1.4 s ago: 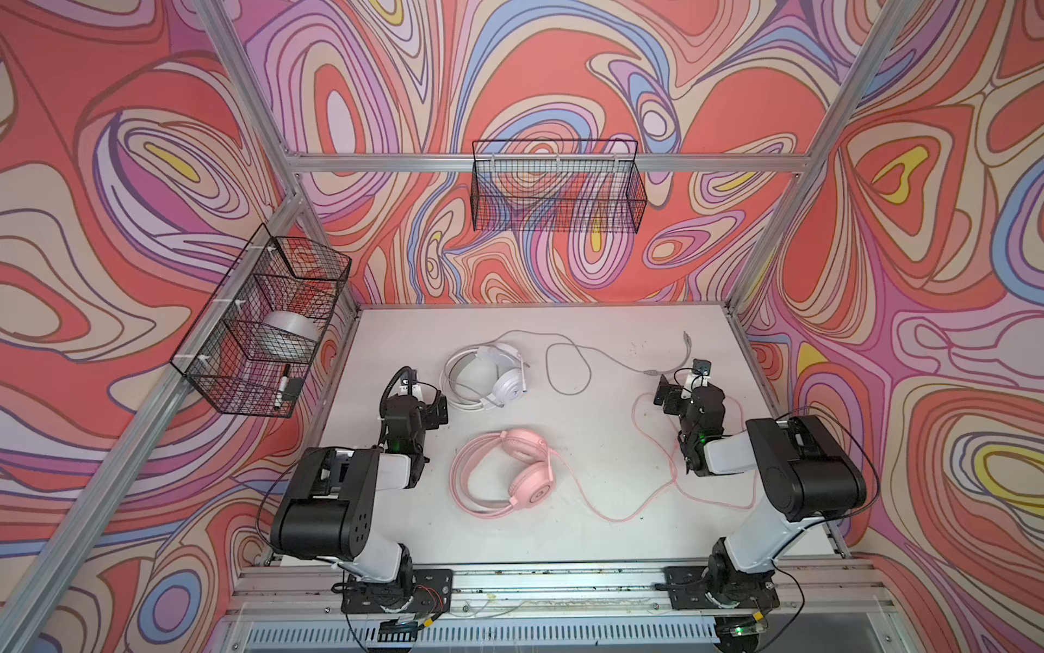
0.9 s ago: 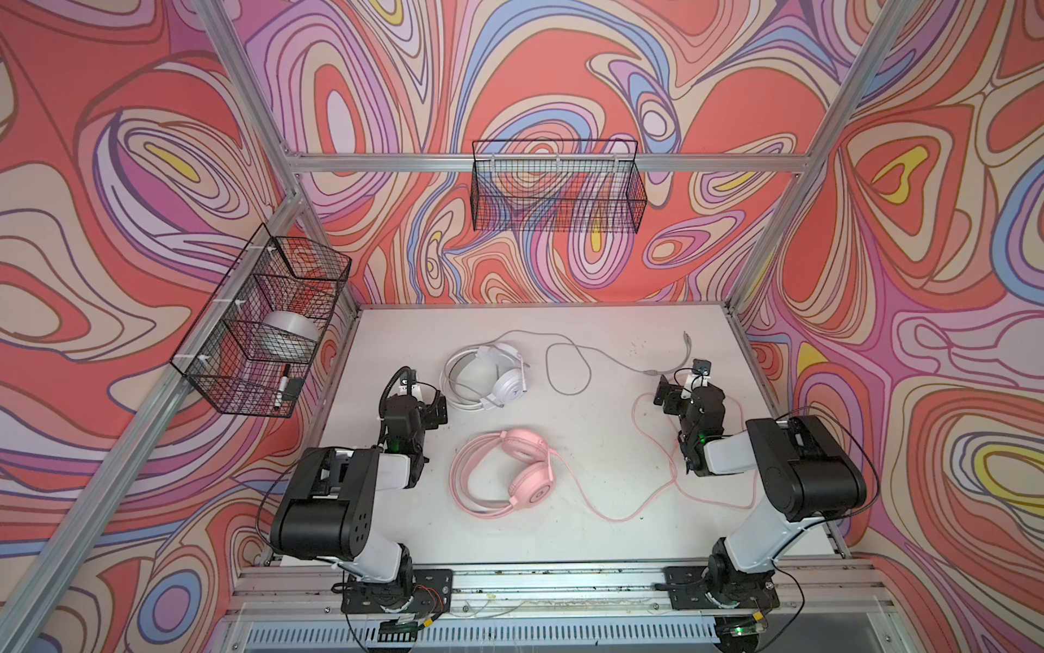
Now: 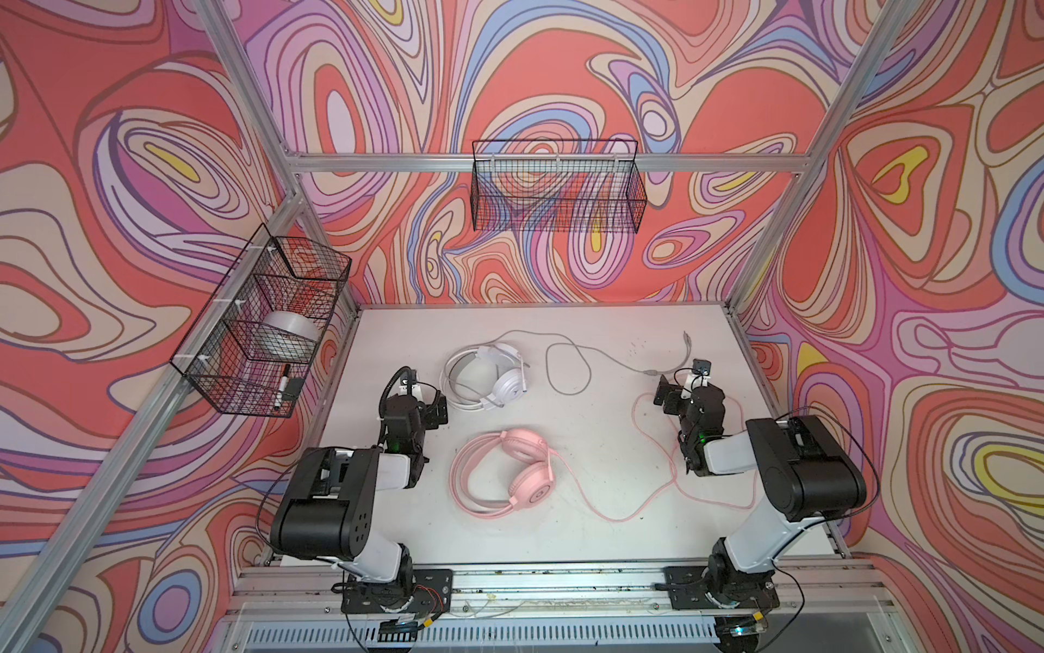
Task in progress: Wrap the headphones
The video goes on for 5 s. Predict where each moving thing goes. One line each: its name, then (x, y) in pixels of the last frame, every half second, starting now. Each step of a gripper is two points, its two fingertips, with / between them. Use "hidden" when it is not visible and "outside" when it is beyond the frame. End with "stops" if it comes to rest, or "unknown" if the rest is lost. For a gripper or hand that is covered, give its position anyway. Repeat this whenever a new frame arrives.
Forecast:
robot's left gripper: (399, 396)/(439, 393) (396, 390)/(437, 388) (379, 353)/(425, 349) (383, 376)/(431, 369) (407, 424)/(453, 412) (436, 473)/(479, 462) (439, 498)/(480, 487) (441, 510)/(479, 499) (444, 508)/(476, 498) (447, 492)/(478, 483) (451, 486)/(476, 478)
robot's right gripper: (663, 377)/(701, 382) (664, 375)/(702, 381) (670, 355)/(711, 360) (644, 347)/(685, 348) (618, 359)/(656, 355) (605, 374)/(642, 370) (604, 388)/(641, 386) (608, 390)/(645, 388) stops

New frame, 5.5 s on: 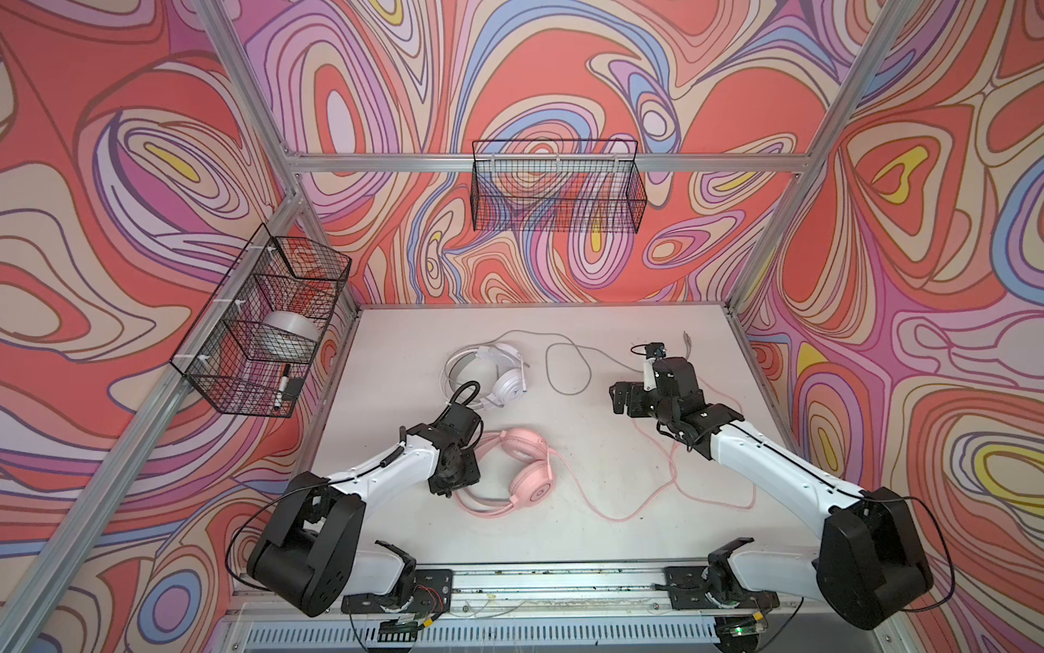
pink headphones with cable: (506, 472) (506, 472) (506, 472) (507, 470) (516, 444) (527, 411) (530, 385) (519, 369) (514, 364) (507, 360) (500, 357)
robot's left gripper: (452, 485)/(471, 478) (444, 492)/(473, 482) (445, 499)/(468, 490) (456, 492)/(459, 491) (467, 452)/(469, 451) (473, 419)/(475, 418) (472, 395)/(475, 394) (463, 382)/(465, 381) (460, 378)/(462, 377) (453, 375)/(455, 374) (443, 372)/(446, 371)
robot's right gripper: (610, 390)/(648, 389) (610, 394)/(648, 393) (610, 393)/(648, 392) (610, 394)/(647, 393) (602, 399)/(637, 389) (589, 401)/(618, 389) (582, 402)/(605, 394) (582, 420)/(602, 415) (582, 436)/(602, 433) (585, 448)/(603, 446) (591, 459)/(606, 458)

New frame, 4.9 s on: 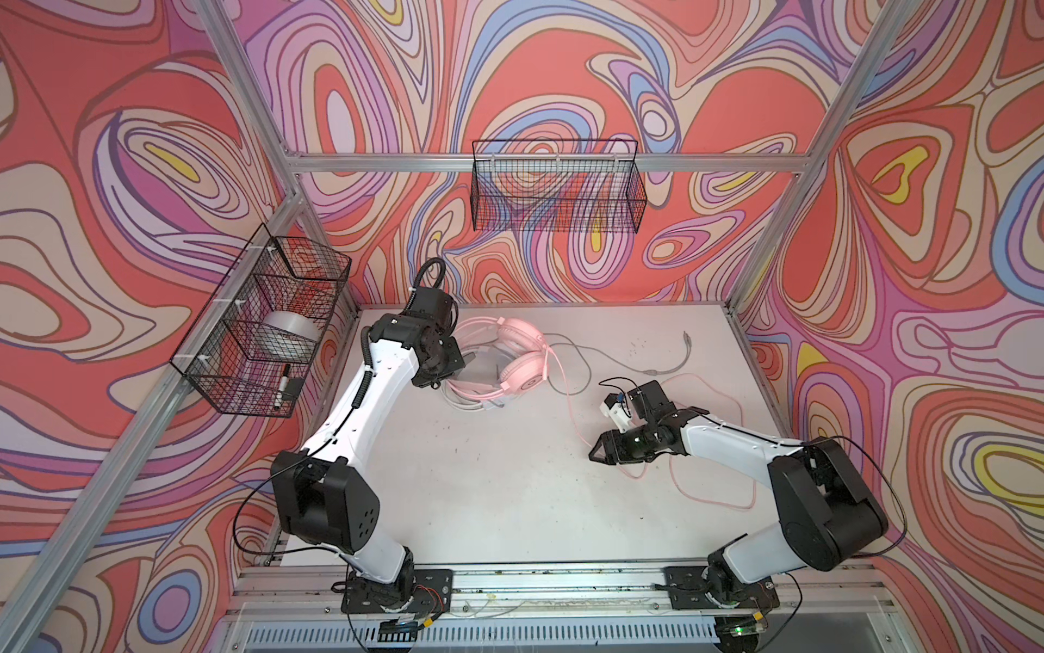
pink headphones with cable: (501, 358) (496, 356) (496, 356) (496, 356) (497, 359) (498, 364) (502, 372) (512, 388) (519, 405) (524, 407) (529, 406)
robot's left gripper: (445, 372)/(447, 371) (439, 371)/(441, 370) (439, 371)/(442, 370) (439, 371)/(442, 370) (440, 375)/(443, 375) (438, 376)/(440, 375) (440, 379)/(442, 379) (455, 385)/(457, 385) (462, 402)/(465, 402) (471, 399)/(473, 399) (475, 404)/(478, 404)
robot's right gripper: (590, 458)/(606, 457) (597, 461)/(609, 461) (600, 461)/(612, 460) (596, 470)/(603, 469) (583, 453)/(584, 452) (569, 427)/(570, 425) (562, 387)/(563, 386) (554, 357)/(555, 356) (556, 358)/(557, 358) (552, 371)/(553, 371) (558, 377)/(563, 376)

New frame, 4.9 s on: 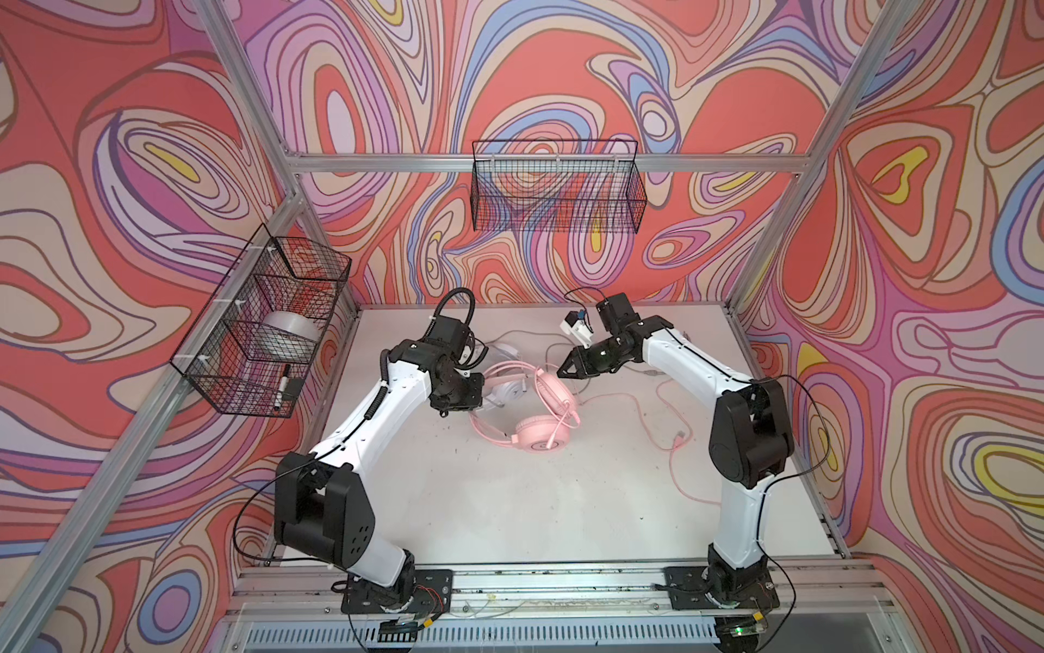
pink headphones with cable: (528, 406) (531, 405) (533, 406) (533, 406) (533, 405) (533, 403) (533, 384) (528, 363) (529, 355) (534, 360) (539, 371)
robot's left gripper: (475, 404)/(477, 404) (479, 404)/(482, 404) (479, 408)/(481, 408) (479, 408)/(481, 408) (479, 408)/(482, 408) (479, 408)/(482, 408) (480, 396)/(483, 395) (476, 375)/(478, 374) (468, 369)/(471, 368) (477, 371)/(480, 371) (483, 373)/(485, 373)
robot's right gripper: (558, 374)/(562, 374) (561, 384)/(570, 384) (576, 386)/(596, 384) (616, 389)/(639, 389) (634, 423)/(654, 423) (638, 425)/(647, 425) (637, 427)/(638, 427) (613, 419)/(614, 419) (589, 426)/(589, 425) (578, 421)/(578, 420) (577, 406)/(577, 405)

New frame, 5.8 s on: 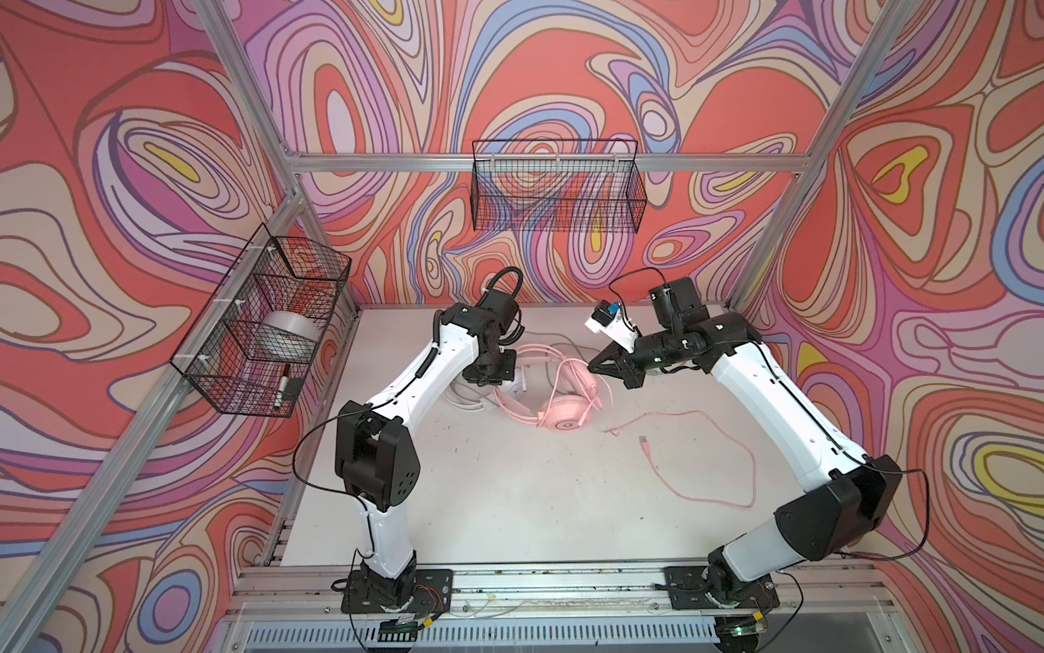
pink headphones with cable: (550, 390) (552, 403) (555, 413) (558, 415) (558, 408) (555, 395) (549, 384) (548, 382) (547, 381) (544, 367) (540, 365)
robot's left gripper: (497, 382)/(499, 382) (500, 399)/(502, 400) (502, 401)/(504, 402) (506, 403)/(508, 404) (508, 404)/(511, 404) (504, 396)/(506, 396) (497, 391)/(499, 390) (496, 394)/(498, 393) (495, 392)/(497, 391) (490, 380)/(492, 379) (482, 381)/(484, 380)
robot's right gripper: (589, 369)/(590, 369) (595, 355)/(595, 354) (607, 343)/(608, 342) (602, 361)/(602, 361) (596, 371)/(597, 371) (594, 381)/(600, 380) (595, 395)/(603, 395) (605, 405)/(615, 404) (615, 416)/(619, 415) (616, 409)/(617, 409) (604, 423)/(604, 422)

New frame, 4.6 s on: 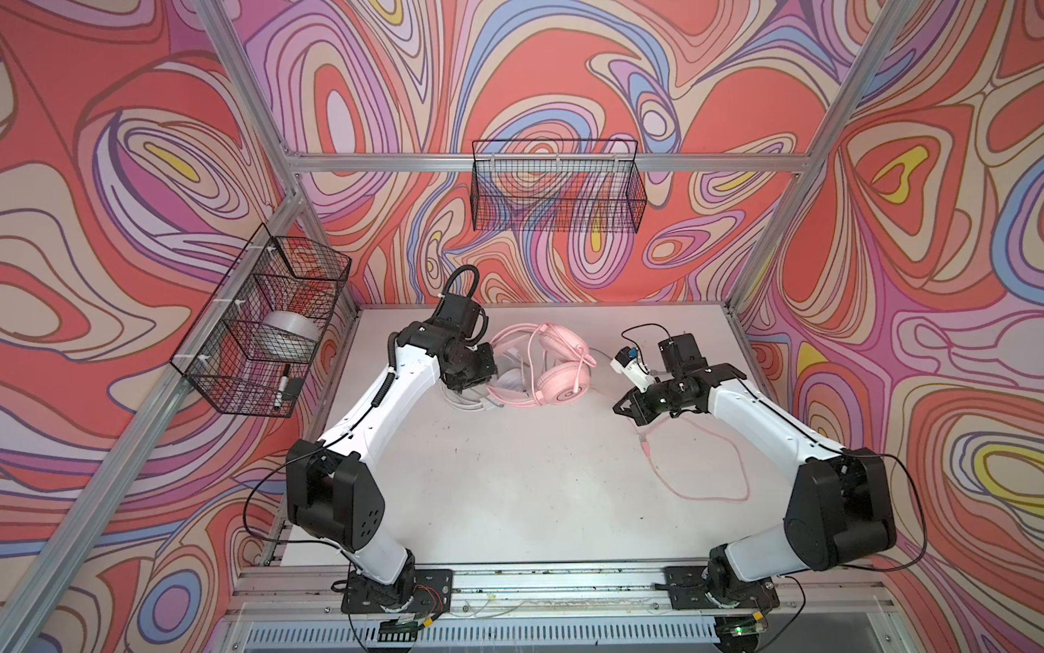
robot's right gripper: (615, 410)/(616, 409) (602, 424)/(602, 423) (593, 429)/(593, 428) (580, 412)/(580, 410) (572, 402)/(572, 400) (563, 393)/(563, 391) (561, 405)/(561, 404) (560, 418)/(560, 416) (556, 402)/(556, 400) (555, 372)/(555, 371) (555, 392)/(555, 391)

